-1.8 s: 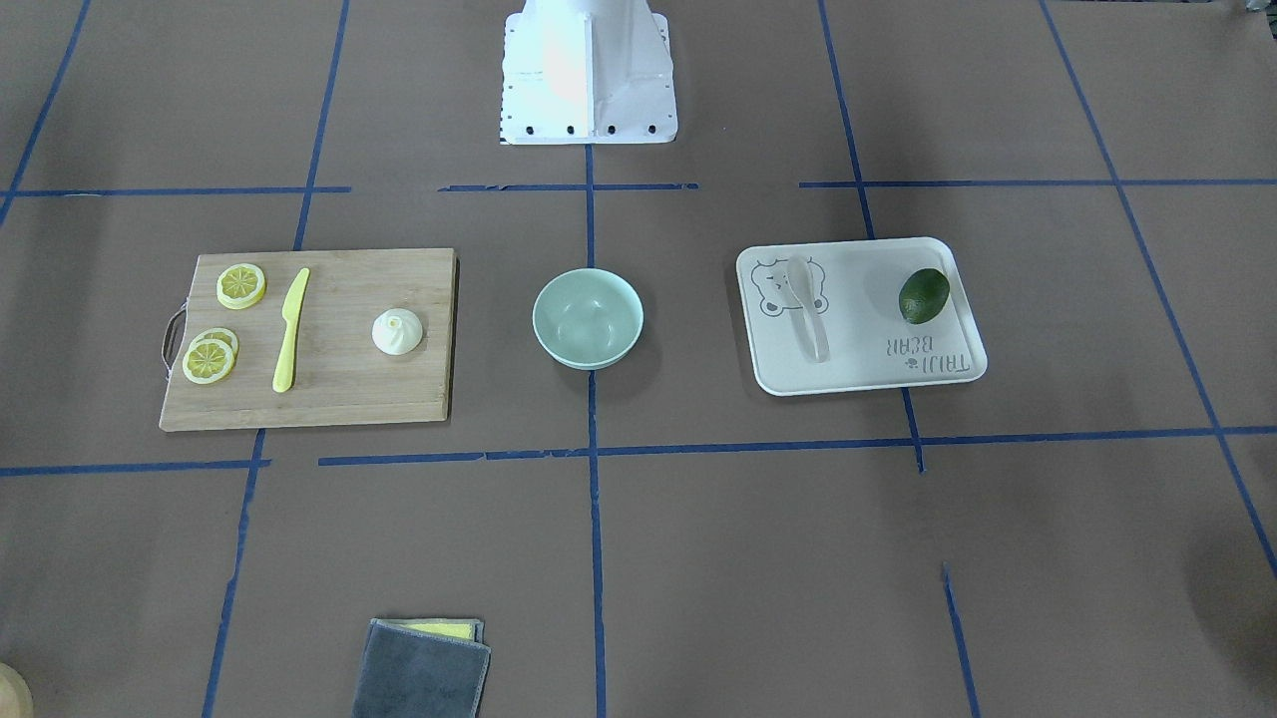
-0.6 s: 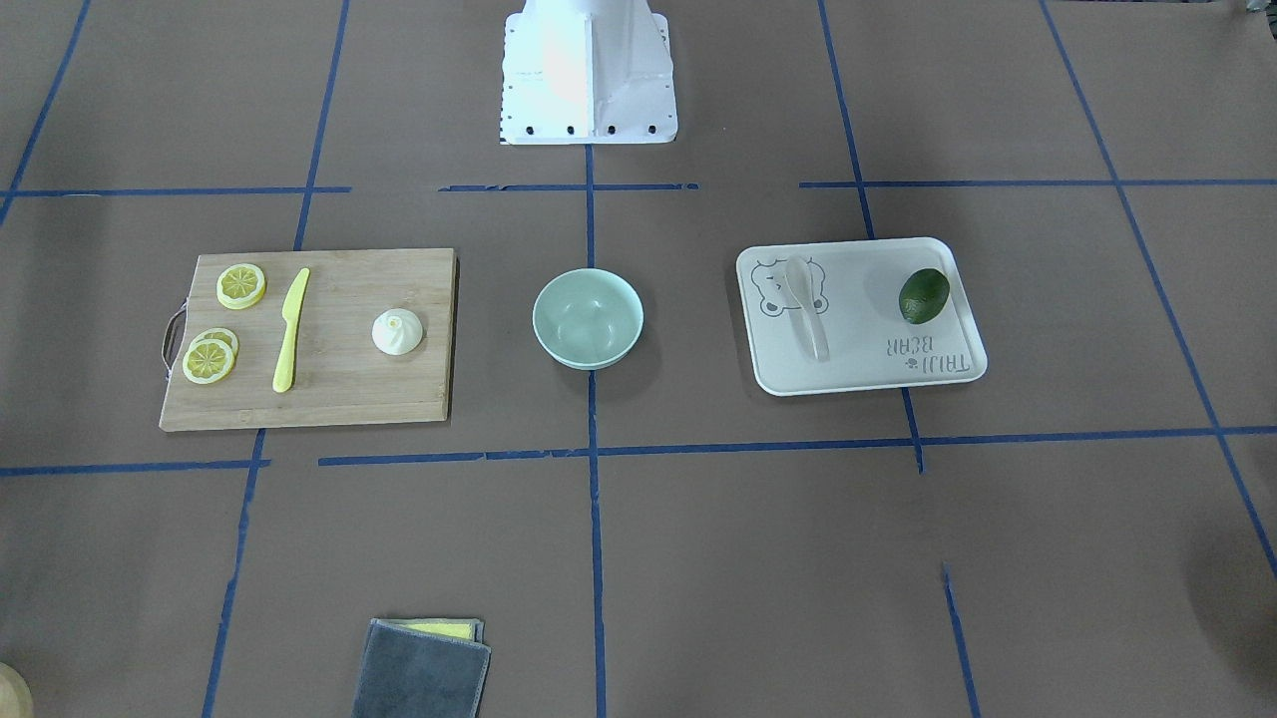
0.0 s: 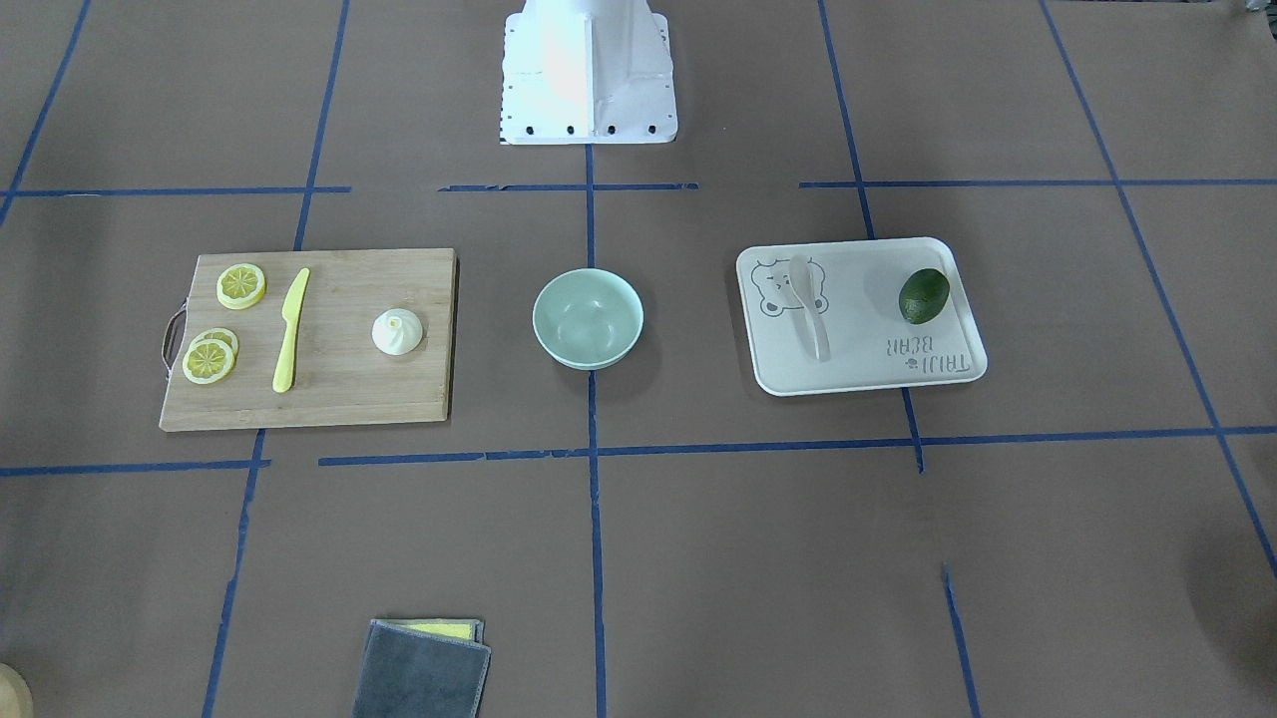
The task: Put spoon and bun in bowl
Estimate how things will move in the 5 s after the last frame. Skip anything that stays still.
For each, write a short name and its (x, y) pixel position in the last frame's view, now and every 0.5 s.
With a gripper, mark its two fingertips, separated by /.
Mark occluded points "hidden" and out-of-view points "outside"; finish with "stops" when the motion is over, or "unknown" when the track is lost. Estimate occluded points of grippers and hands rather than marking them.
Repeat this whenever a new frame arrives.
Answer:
white spoon: (806, 305) (806, 305) (806, 305) (806, 305) (806, 305) (806, 305) (806, 305) (806, 314) (762, 321) (698, 325) (659, 329)
robot's left gripper: outside (1232, 321)/(1136, 278) (1005, 310)/(928, 288) (871, 313)/(806, 313) (842, 319)/(789, 322) (837, 319)/(786, 321) (838, 321)/(788, 323) (814, 321)/(802, 322) (783, 310)/(771, 311) (679, 351)/(667, 356) (625, 352)/(610, 359)

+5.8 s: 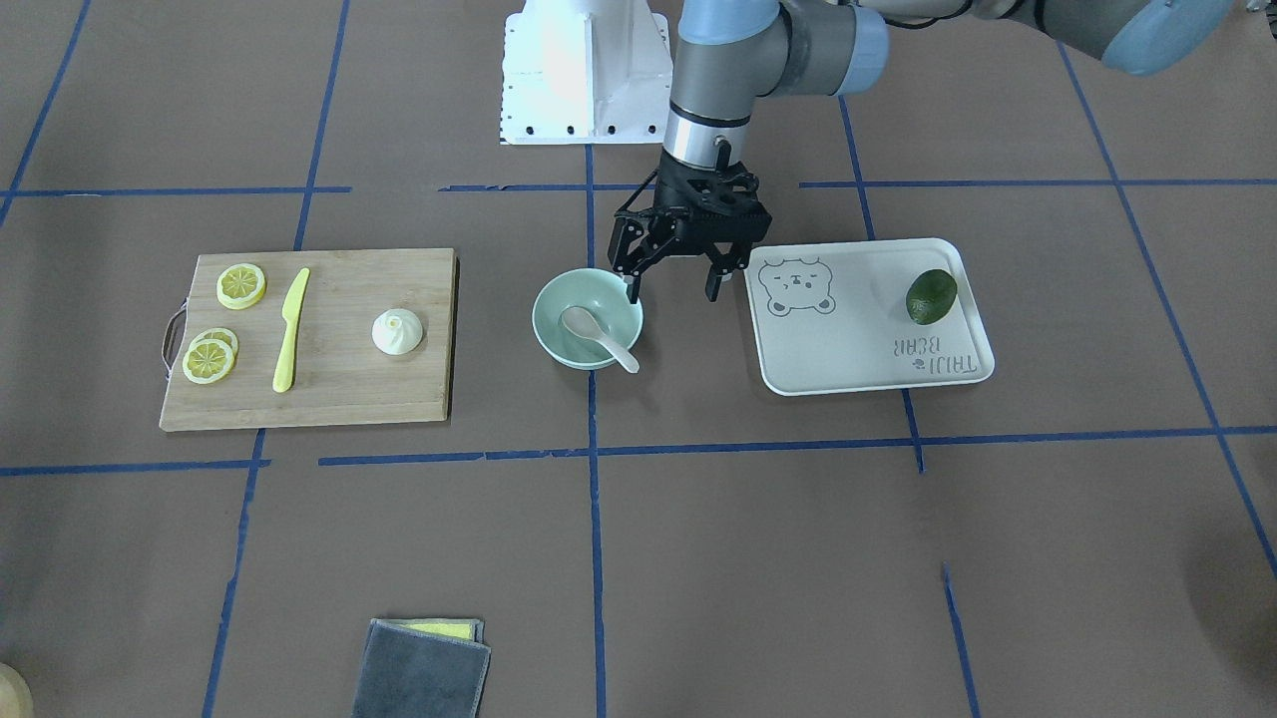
white bun: (397, 331) (397, 331) (397, 331) (397, 331) (397, 332) (397, 334) (397, 335) (461, 327) (506, 322) (544, 319) (581, 315)
robot's left gripper: (707, 302)/(634, 303) (955, 360)/(869, 333) outside/(1207, 311) outside outside outside outside outside outside outside outside
robot's right gripper: outside outside (104, 296)/(8, 329) (266, 294)/(178, 321) (357, 299)/(279, 317) (422, 306)/(363, 316) (403, 320)/(384, 322) (453, 315)/(445, 316) (554, 283)/(543, 285) (576, 280)/(538, 285) (428, 343)/(338, 362)

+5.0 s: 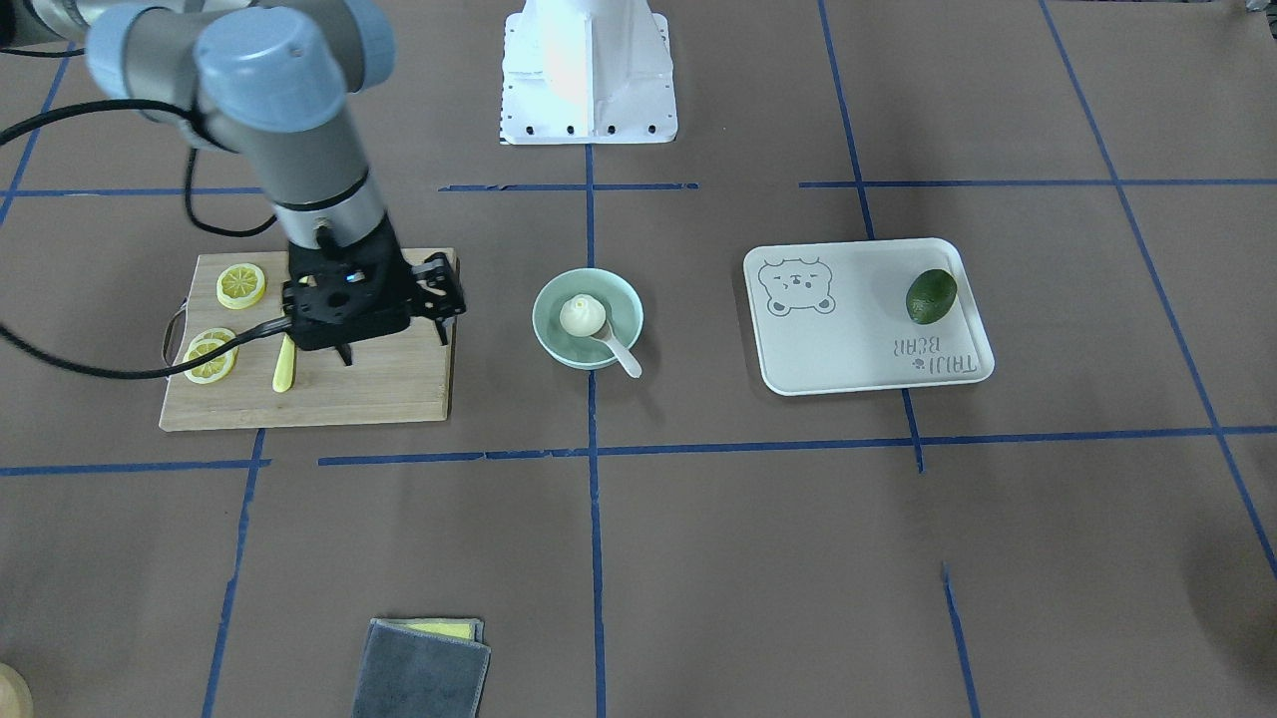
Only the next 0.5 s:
robot's right gripper: (441, 339)/(353, 357) (22, 384)/outside

